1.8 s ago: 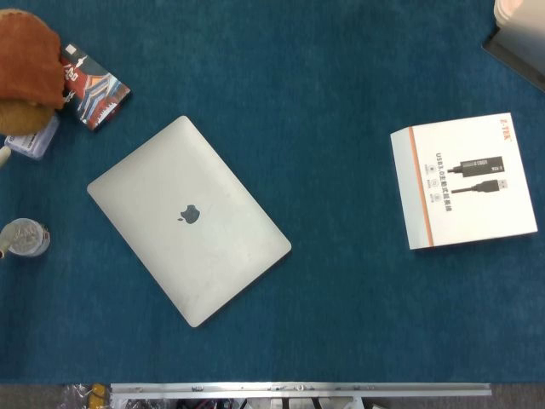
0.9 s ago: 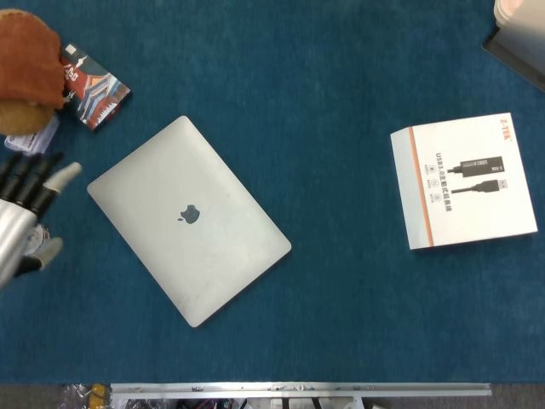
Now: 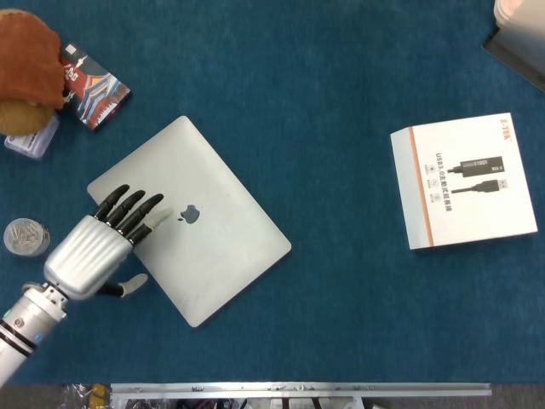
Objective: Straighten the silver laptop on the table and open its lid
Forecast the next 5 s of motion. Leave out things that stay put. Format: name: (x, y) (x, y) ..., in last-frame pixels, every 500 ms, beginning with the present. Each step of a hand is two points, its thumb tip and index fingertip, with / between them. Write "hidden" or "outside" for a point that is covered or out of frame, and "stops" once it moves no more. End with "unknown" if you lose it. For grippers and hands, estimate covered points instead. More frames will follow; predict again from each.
silver laptop: (189, 220) (189, 220) (189, 220) (189, 220) (189, 220) (189, 220) (191, 219) (196, 217) (206, 211) (216, 203) (224, 198)
left robot hand: (146, 276)/(171, 210) (149, 277)/(171, 212) (153, 278)/(171, 213) (144, 275)/(168, 218) (127, 270)/(167, 227) (135, 275)/(179, 228) (149, 279)/(190, 230) (166, 281)/(205, 228) (183, 277)/(225, 222) (201, 270)/(243, 215) (221, 265)/(259, 207)

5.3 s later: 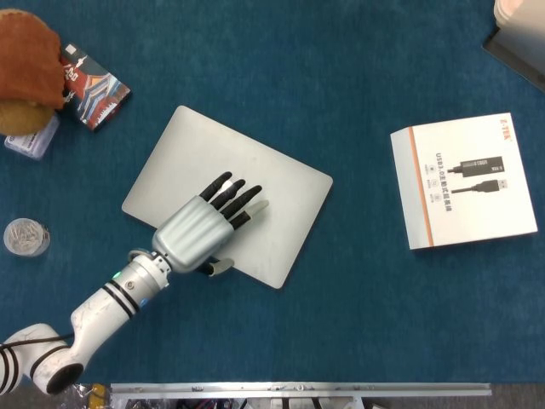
silver laptop: (227, 196) (227, 196) (227, 196) (227, 196) (227, 196) (227, 196) (226, 198) (223, 203) (217, 212) stops
left robot hand: (232, 262)/(267, 203) (253, 246)/(274, 181) (253, 186)/(250, 144) (244, 149)/(233, 118) (231, 135)/(217, 110) (219, 132)/(204, 110) (207, 136)/(192, 113) (197, 143)/(182, 120) (182, 156)/(165, 136) (163, 170)/(151, 141) (138, 228)/(163, 155)

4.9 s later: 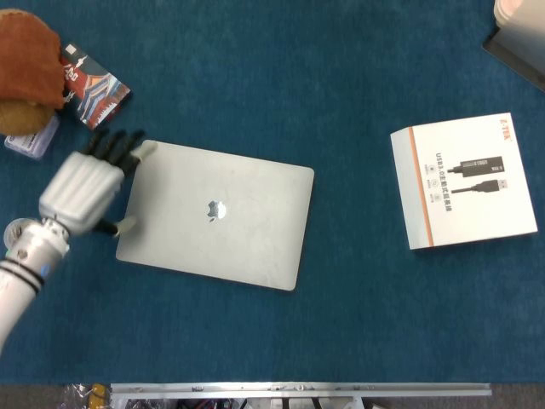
silver laptop: (215, 215) (215, 215) (215, 215) (215, 215) (215, 215) (215, 215) (217, 212) (221, 205) (225, 200) stops
left robot hand: (135, 220)/(156, 145) (159, 284)/(209, 223) (195, 290)/(244, 234) (220, 290)/(264, 233) (230, 286)/(274, 228) (238, 285)/(280, 227) (244, 282)/(284, 222) (255, 272)/(294, 211) (261, 264)/(297, 201) (234, 253)/(268, 186) (117, 203)/(131, 118)

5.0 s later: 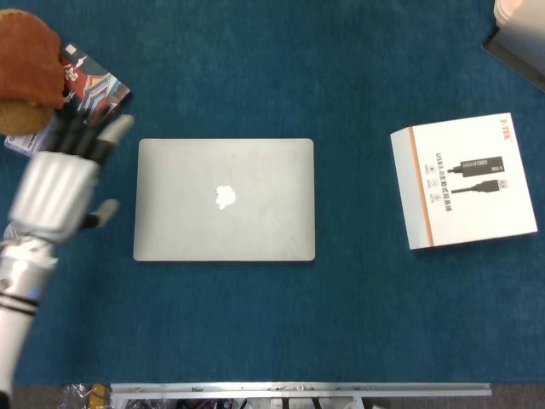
silver laptop: (225, 200) (225, 200) (225, 200) (225, 200) (225, 200) (225, 200) (225, 200) (225, 200) (225, 200) (223, 193) (224, 183)
left robot hand: (117, 203)/(131, 118) (38, 222)/(29, 135) (9, 232)/(0, 149) outside outside outside outside outside outside outside outside
right robot hand: outside outside (435, 252)/(409, 167) (355, 266)/(311, 190) (307, 276)/(255, 206) (269, 277)/(216, 212) (249, 271)/(194, 210) (237, 268)/(182, 208) (232, 268)/(176, 211) (225, 257)/(179, 210) (225, 244)/(181, 203)

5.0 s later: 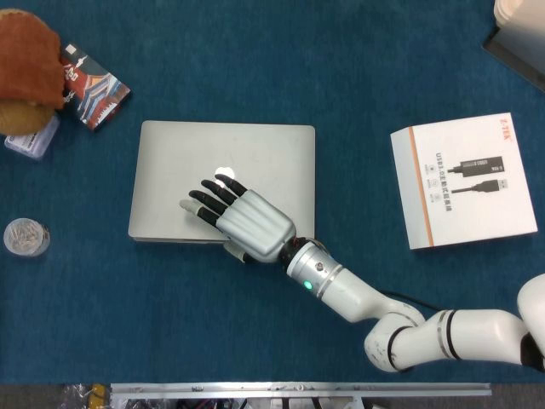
silver laptop: (224, 183) (222, 174) (221, 170) (221, 168) (221, 168) (221, 168) (222, 167) (223, 163) (223, 148) (223, 128) (224, 118)
left robot hand: outside outside (52, 285)/(58, 205) (101, 290)/(117, 214) (135, 284)/(158, 214) (147, 286)/(171, 217) (146, 289)/(170, 219) stops
right robot hand: (225, 244)/(181, 203) (222, 224)/(176, 183) (219, 212)/(172, 169) (219, 200)/(171, 156) (221, 197)/(173, 151) (223, 193)/(175, 147) (237, 173)/(190, 121) (255, 131)/(214, 72) (274, 86)/(238, 27) (300, 48)/(265, 0) (318, 23)/(288, 0)

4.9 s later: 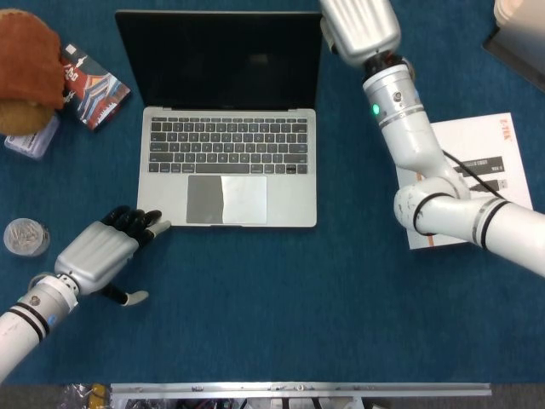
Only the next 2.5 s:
left robot hand: (147, 294)/(169, 223) (123, 276)/(142, 202) (50, 240)/(60, 157) (3, 235)/(0, 153) outside outside
right robot hand: (323, 20)/(291, 0) (331, 33)/(304, 0) (430, 48)/(407, 0) outside outside outside

